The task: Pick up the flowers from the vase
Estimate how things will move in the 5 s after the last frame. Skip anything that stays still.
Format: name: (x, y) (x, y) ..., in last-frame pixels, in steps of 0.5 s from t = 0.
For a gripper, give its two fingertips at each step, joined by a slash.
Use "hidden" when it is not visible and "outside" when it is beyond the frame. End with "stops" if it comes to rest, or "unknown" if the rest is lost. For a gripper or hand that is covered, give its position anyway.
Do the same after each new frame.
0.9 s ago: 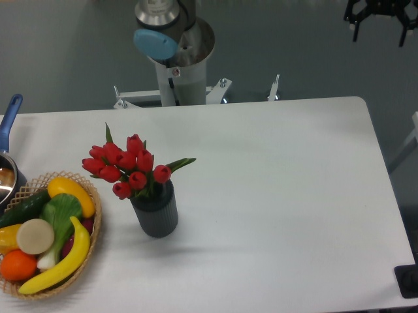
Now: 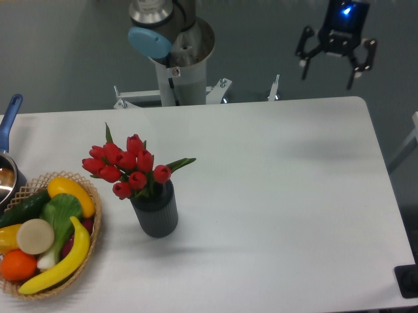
bouquet of red tulips: (132, 170) (132, 170) (132, 170) (132, 170) (132, 170) (132, 170) (131, 172) (126, 173) (125, 168) (126, 151) (124, 127)
gripper: (348, 89)/(307, 80) (303, 118)/(262, 102) (252, 160)/(215, 136) (211, 184)/(182, 156) (178, 189)/(155, 158) (162, 195)/(142, 163) (151, 196)/(136, 171) (139, 189)/(133, 179) (142, 184)/(134, 174) (144, 173)/(135, 162) (146, 153)/(136, 142)

